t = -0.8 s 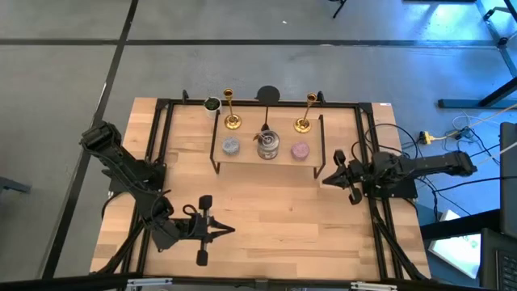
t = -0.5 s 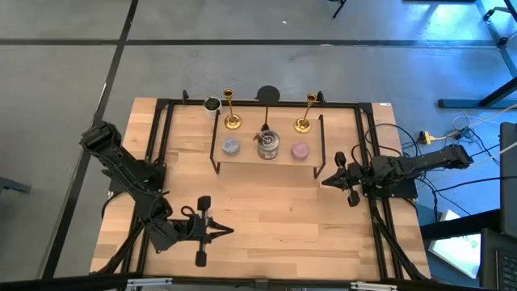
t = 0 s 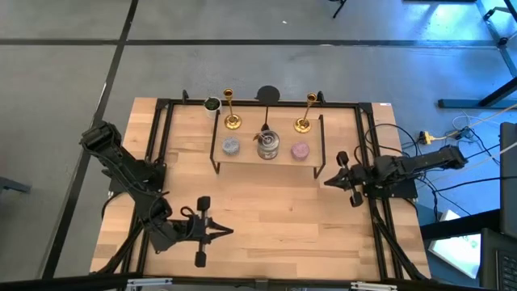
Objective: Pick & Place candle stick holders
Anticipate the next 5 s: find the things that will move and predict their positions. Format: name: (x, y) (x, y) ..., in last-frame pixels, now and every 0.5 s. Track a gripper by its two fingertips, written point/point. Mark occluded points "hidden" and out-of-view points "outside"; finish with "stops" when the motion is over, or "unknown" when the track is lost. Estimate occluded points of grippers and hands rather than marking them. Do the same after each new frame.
robot's left gripper: (233, 231)/(233, 232) (233, 231)/(233, 232) (229, 230)/(229, 230) (214, 226)/(214, 227) (192, 217)/(192, 217) (180, 214)/(180, 214) (182, 211)/(182, 212) (186, 208)/(186, 208) (191, 206)/(191, 206) (196, 203)/(196, 203) (197, 202)/(197, 202)

